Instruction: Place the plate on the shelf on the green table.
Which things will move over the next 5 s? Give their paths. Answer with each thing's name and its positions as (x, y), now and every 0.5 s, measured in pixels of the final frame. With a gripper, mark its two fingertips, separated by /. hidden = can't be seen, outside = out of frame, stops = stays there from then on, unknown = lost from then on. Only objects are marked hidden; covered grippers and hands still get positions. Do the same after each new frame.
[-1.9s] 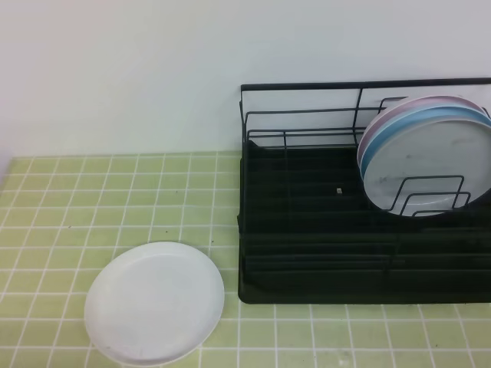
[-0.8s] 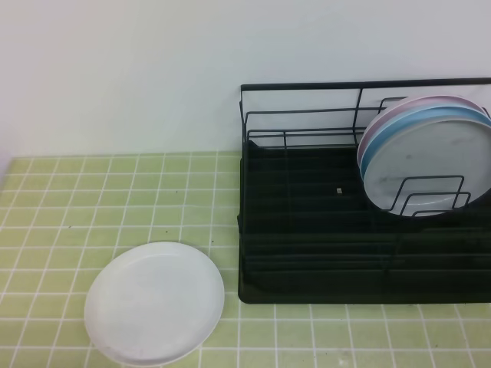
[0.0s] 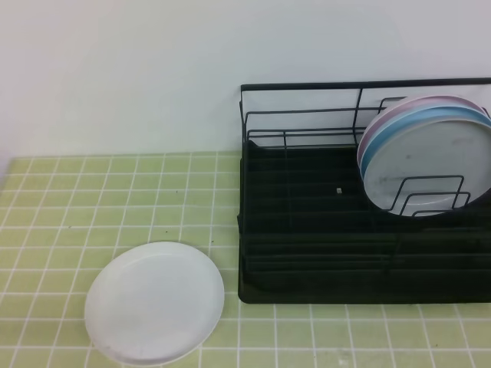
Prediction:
white plate: (154, 303) (154, 303) (154, 303) (154, 303) (154, 303) (154, 303) (155, 302) (158, 296) (159, 284) (147, 221) (250, 74)
left gripper: outside outside outside outside outside outside (112, 277)/(83, 284) (106, 288)/(88, 290) (102, 281)/(92, 280) (87, 211)/(78, 210) (166, 57)/(163, 52)

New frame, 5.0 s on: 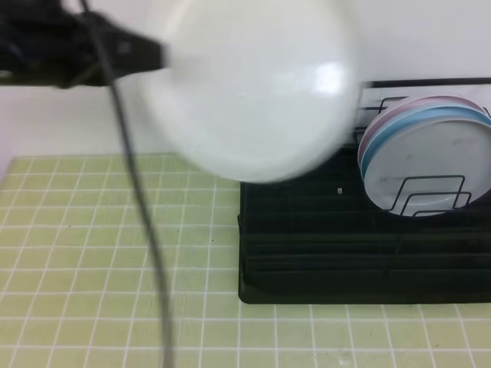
white plate: (250, 74) (356, 103) (463, 132) (489, 135) hidden (460, 113) (445, 138) (432, 161) (430, 178) (430, 183) (431, 183)
left gripper: (166, 57)/(163, 52) (271, 71)/(267, 65) (375, 85)/(370, 78) (418, 96)/(376, 72) (300, 79)/(284, 58) (114, 142)/(106, 136) (124, 184)/(116, 177) (132, 218)/(123, 211) stops
right gripper: outside outside outside outside outside outside outside (481, 121)/(481, 115) (467, 137)/(469, 131) (443, 139)/(464, 127) (452, 143)/(471, 132)

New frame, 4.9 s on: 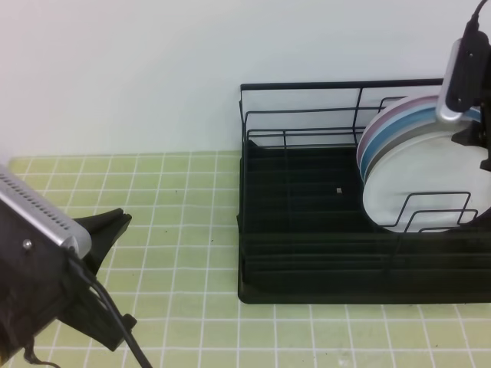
left gripper: (130, 218)/(121, 210) (130, 218)/(121, 210) (123, 196)/(112, 189) (100, 183)/(88, 176) (94, 181)/(83, 174) (94, 181)/(83, 174) (94, 181)/(83, 174) (58, 198)/(47, 192) outside outside outside
right gripper: (452, 139)/(471, 128) (453, 159)/(471, 146) outside outside outside outside outside outside outside outside outside

